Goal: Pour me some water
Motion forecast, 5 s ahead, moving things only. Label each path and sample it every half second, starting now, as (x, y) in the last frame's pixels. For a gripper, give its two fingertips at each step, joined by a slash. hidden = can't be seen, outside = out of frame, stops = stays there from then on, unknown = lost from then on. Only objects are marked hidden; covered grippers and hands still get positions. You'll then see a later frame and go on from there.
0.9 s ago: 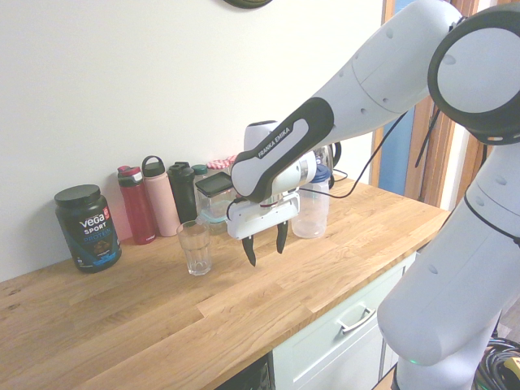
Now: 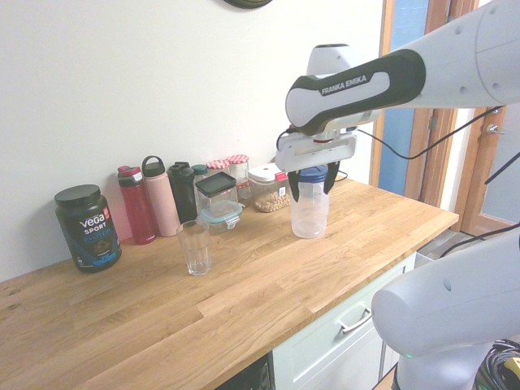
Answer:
clear pitcher with blue lid: (310, 201) (310, 201) (310, 201) (310, 201) (309, 201) (308, 201) (306, 194) (307, 178) (290, 173) (260, 188) (243, 200)
robot gripper: (297, 202)/(327, 193) (307, 202)/(334, 194) (314, 202)/(340, 195) (308, 203)/(333, 196) (310, 202)/(329, 196) (313, 202)/(326, 195) (317, 195)/(325, 189) (323, 176)/(328, 172) (312, 166)/(315, 164) (282, 178)/(285, 175) (261, 187)/(264, 184)

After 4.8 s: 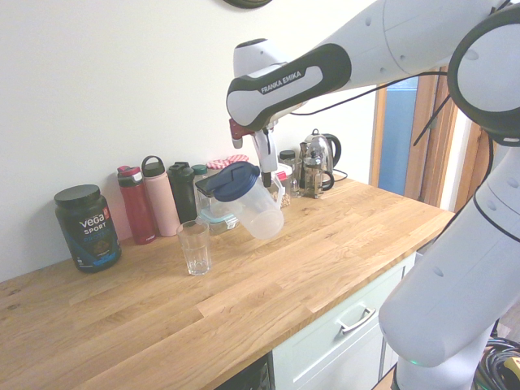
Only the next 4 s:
clear pitcher with blue lid: (246, 199) (238, 202) (235, 203) (235, 204) (248, 188) (284, 174) (292, 186) (298, 188) (299, 194)
robot gripper: (266, 187)/(269, 184) (253, 188)/(256, 184) (245, 187)/(248, 184) (242, 187)/(245, 184) (260, 172)/(263, 169) (301, 160)/(305, 156) (308, 176)/(313, 173) (310, 185)/(319, 180) (308, 195)/(320, 188)

